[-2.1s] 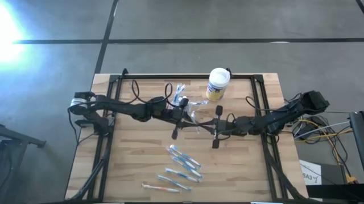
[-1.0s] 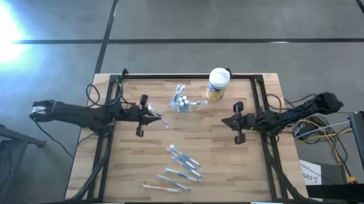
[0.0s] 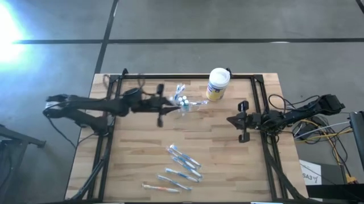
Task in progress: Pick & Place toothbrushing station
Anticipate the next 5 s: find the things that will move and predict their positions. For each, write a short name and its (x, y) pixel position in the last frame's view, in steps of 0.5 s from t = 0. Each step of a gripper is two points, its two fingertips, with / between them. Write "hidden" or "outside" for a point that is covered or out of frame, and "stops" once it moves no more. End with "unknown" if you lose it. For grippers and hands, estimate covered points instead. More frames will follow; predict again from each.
wrapped toothbrush: (177, 106) (194, 98) (197, 98) stops
robot's left gripper: (180, 104)/(180, 105) (198, 95)/(199, 96) (198, 97)/(199, 97) (198, 96)/(198, 98) (197, 93)/(198, 99) (182, 99)/(181, 106) (155, 109)/(155, 110) (150, 111)/(150, 111) (151, 113)/(151, 114) stops
robot's right gripper: (227, 119)/(227, 118) (227, 119)/(227, 118) (227, 119)/(227, 118) (227, 119)/(227, 119) (227, 119)/(227, 119) (226, 119)/(226, 119) (226, 119)/(226, 119) (226, 119)/(226, 119) (226, 119)/(226, 119) (224, 122)/(224, 122) (210, 130)/(210, 130)

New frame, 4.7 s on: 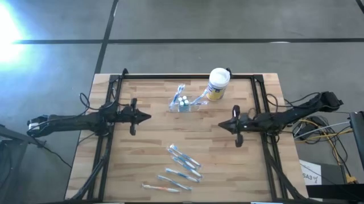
wrapped blue toothbrush: (186, 156) (186, 156) (186, 156) (186, 156) (188, 154) (196, 146) (208, 131) (219, 120) (224, 116) (223, 112) (220, 112)
wrapped blue toothbrush: (182, 159) (182, 159) (182, 159) (182, 159) (185, 157) (189, 154) stops
robot's left gripper: (151, 116)/(151, 116) (151, 115)/(151, 116) (151, 116)/(151, 116) (151, 116)/(151, 116) (151, 116)/(151, 116) (151, 116)/(151, 116) (151, 116)/(151, 116) (151, 115)/(151, 116) (151, 115)/(151, 116) (151, 111)/(151, 113) (161, 102)/(161, 108)
robot's right gripper: (218, 125)/(218, 125) (203, 137)/(203, 137) (192, 155)/(192, 155) (190, 162)/(190, 155) (195, 155)/(196, 152) (198, 148)/(198, 148) (204, 137)/(204, 136) (221, 124)/(221, 124) (223, 122)/(223, 121) (223, 115)/(223, 115) (222, 115)/(222, 114)

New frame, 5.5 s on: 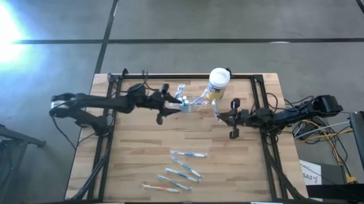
wrapped blue toothbrush: (216, 111) (206, 113) (196, 114) (192, 114) (185, 113) (178, 112) (168, 110) (150, 110) (144, 109) (147, 104) (166, 102)
robot's left gripper: (182, 102)/(181, 110) (194, 105)/(192, 113) (196, 107)/(194, 115) (196, 110)/(194, 117) (195, 116)/(195, 117) (192, 116)/(191, 117) (171, 111)/(171, 112) (152, 109)/(152, 110) (145, 109)/(145, 110) (153, 103)/(153, 104) (187, 104)/(187, 105)
robot's right gripper: (217, 115)/(217, 115) (208, 116)/(208, 116) (197, 117)/(198, 116) (195, 117)/(195, 116) (195, 117)/(195, 117) (202, 118)/(203, 113) (221, 112)/(221, 112) stops

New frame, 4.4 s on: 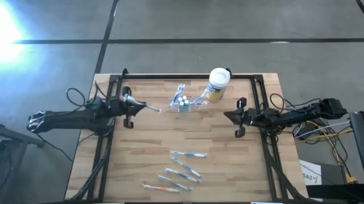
wrapped blue toothbrush: (143, 104) (162, 102) (181, 100) (196, 99) (195, 101) stops
robot's left gripper: (149, 104)/(149, 106) (181, 102)/(181, 103) (199, 98)/(199, 99) (200, 97)/(200, 98) (200, 99)/(200, 100) (199, 101)/(199, 102) (199, 101)/(199, 104) (198, 99)/(199, 106) (189, 96)/(189, 103) (163, 100)/(163, 100) (152, 107)/(152, 107)

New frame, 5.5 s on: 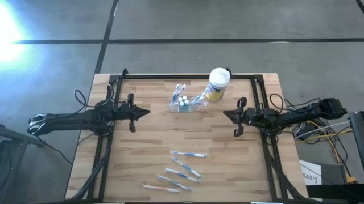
robot's right gripper: (223, 112)/(223, 111) (223, 112)/(223, 111) (223, 112)/(223, 112) (216, 119)/(216, 119) (208, 131)/(208, 131) (202, 141)/(202, 141) (197, 150)/(197, 150) (190, 159)/(190, 157) (191, 163)/(191, 155) (192, 159)/(192, 151) (194, 155)/(194, 153)

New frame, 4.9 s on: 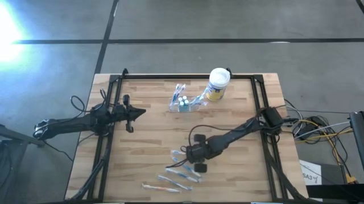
wrapped blue toothbrush: (189, 154) (191, 151) (196, 147) (210, 139) (211, 142) (211, 142) (211, 142) (210, 141) (208, 140) (205, 139) (203, 138)
robot's right gripper: (193, 156)/(193, 153) (195, 147)/(195, 147) (203, 147)/(203, 147) (220, 137)/(220, 137) (227, 132)/(227, 132) (221, 136)/(221, 134) (212, 145)/(211, 137) (214, 145)/(212, 138) (215, 144)/(214, 139) (212, 142)/(212, 142) (203, 140)/(203, 139)

